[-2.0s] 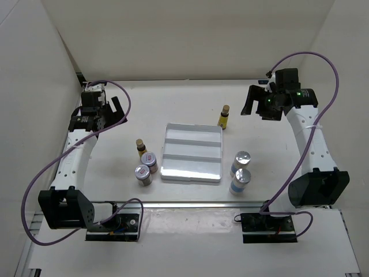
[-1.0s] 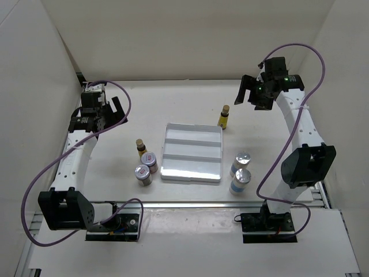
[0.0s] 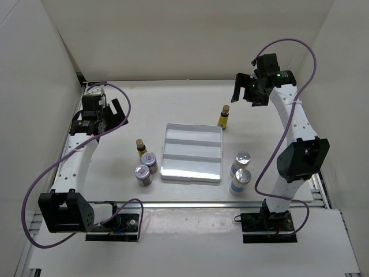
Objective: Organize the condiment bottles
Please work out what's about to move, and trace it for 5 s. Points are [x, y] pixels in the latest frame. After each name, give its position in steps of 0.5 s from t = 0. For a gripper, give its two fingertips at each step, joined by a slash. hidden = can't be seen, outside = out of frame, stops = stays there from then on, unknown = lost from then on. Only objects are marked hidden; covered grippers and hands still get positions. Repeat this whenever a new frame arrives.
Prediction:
small yellow-label bottle: [224, 117] [224, 117] [224, 117] [224, 117] [224, 117] [224, 117] [227, 116] [218, 112] [210, 126] stops
robot's left gripper: [108, 127]/[126, 119] [106, 126]/[123, 117] [104, 132]/[122, 123] [106, 123]/[123, 113] [107, 123]/[123, 113] [107, 124]/[123, 114] [107, 124]/[124, 115] [113, 123]/[129, 114] [124, 124]/[139, 115] [125, 128]/[139, 120] [129, 126]/[144, 122]
robot's right gripper: [233, 101]/[252, 104] [233, 101]/[252, 104] [236, 104]/[256, 108] [221, 110]/[238, 111] [217, 113]/[232, 114] [222, 113]/[230, 114] [227, 113]/[234, 114] [216, 108]/[223, 108] [209, 123]/[215, 122] [208, 125]/[219, 124] [205, 113]/[225, 113]

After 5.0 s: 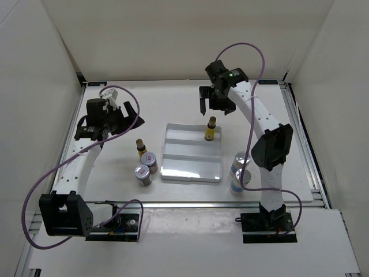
small yellow-label bottle: [142, 150] [142, 150] [142, 150] [142, 150] [142, 150] [141, 142] [152, 111] [173, 122] [181, 127] stops
robot's left gripper: [128, 126]/[143, 121] [130, 139]/[146, 138] [131, 140]/[142, 139] [132, 141]/[147, 140] [138, 141]/[145, 141] [135, 131]/[142, 131] [145, 99]/[151, 99] [172, 110]/[178, 111] [176, 114]/[181, 115] [172, 116]/[184, 117] [173, 118]/[189, 121]
robot's right gripper: [205, 114]/[225, 114] [205, 110]/[226, 110] [206, 113]/[226, 113] [207, 116]/[227, 116] [208, 117]/[229, 117] [210, 117]/[230, 117] [222, 117]/[243, 119] [235, 124]/[257, 128] [236, 133]/[259, 136] [234, 143]/[256, 146] [235, 152]/[257, 155]

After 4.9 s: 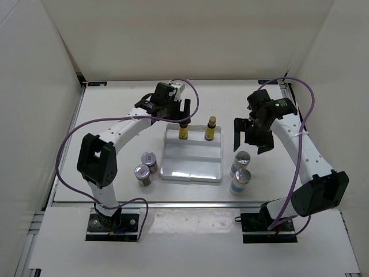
blue-label shaker with silver lid: [240, 164] [240, 164] [238, 162] [224, 147] [217, 144] stops
robot's left gripper: [173, 118]/[189, 121] [168, 110]/[185, 114] [141, 115]/[161, 118] [135, 121]/[155, 124] stops
robot's right gripper: [235, 150]/[257, 152] [233, 160]/[254, 162] [234, 157]/[249, 158] [219, 131]/[234, 131] [211, 138]/[224, 137] [207, 134]/[220, 133] [206, 133]/[219, 131] [209, 135]/[222, 133] [211, 137]/[232, 134] [226, 158]/[248, 158] [231, 179]/[253, 180]

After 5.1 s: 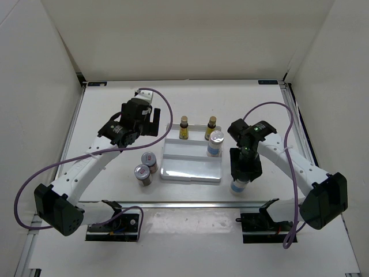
blue-label shaker with silver lid: [240, 181] [229, 164] [197, 135] [194, 139] [192, 142] stops
robot's left gripper: [134, 123]/[154, 126] [134, 124]/[154, 127] [134, 127]/[154, 130] [131, 126]/[151, 129] [131, 126]/[151, 130] [138, 135]/[157, 141] [142, 150]/[160, 156] [143, 157]/[160, 163] [147, 153]/[157, 156] [142, 154]/[160, 159] [144, 157]/[158, 160]
robot's right gripper: [235, 180]/[250, 180] [228, 157]/[243, 157] [194, 132]/[208, 128] [190, 139]/[202, 133] [189, 146]/[200, 140] [177, 119]/[197, 112] [203, 104]/[225, 105] [201, 107]/[223, 108] [206, 110]/[227, 111] [207, 111]/[228, 112] [209, 111]/[230, 113]

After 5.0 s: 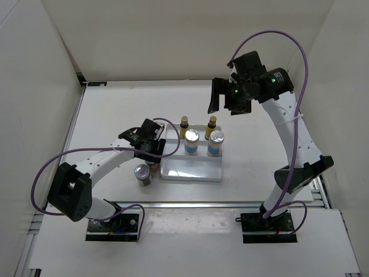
short spice jar with silver lid: [152, 161] hidden [167, 158] [168, 160] [169, 163] stops
short spice jar with silver lid: [143, 175] [143, 175] [143, 175] [143, 175] [143, 175] [143, 175] [143, 175] [144, 176] [146, 166] [173, 130] [194, 145]
robot's left gripper: [145, 157]/[158, 161] [147, 125]/[161, 129] [160, 150]/[172, 155] [162, 156]/[175, 162] [154, 147]/[172, 155] [126, 150]/[147, 152] [131, 161]/[151, 163] [136, 169]/[154, 169] [138, 164]/[153, 163] [161, 119]/[177, 121] [189, 135]/[203, 142]
robot's right gripper: [209, 111]/[230, 113] [209, 114]/[230, 116] [209, 117]/[230, 119] [213, 115]/[234, 117] [215, 118]/[236, 120] [213, 123]/[234, 125] [212, 120]/[233, 121] [215, 119]/[235, 120] [215, 118]/[235, 119] [217, 119]/[237, 121] [222, 122]/[243, 125]

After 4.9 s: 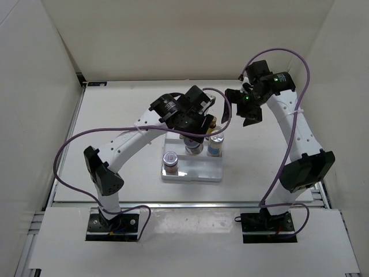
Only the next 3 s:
short spice jar with silver lid: [194, 144] [199, 152] [200, 161] [201, 164] stops
robot's left gripper: [188, 134]/[202, 141] [196, 143]/[209, 151] [196, 152]/[209, 160] [197, 157]/[210, 163] [195, 154]/[211, 164] [183, 110]/[203, 124] [132, 111]/[156, 120]
robot's right gripper: [222, 122]/[243, 125] [225, 125]/[245, 128] [228, 126]/[249, 129] [246, 106]/[271, 109] [253, 103]/[278, 108] [255, 107]/[280, 113] [257, 108]/[282, 114]

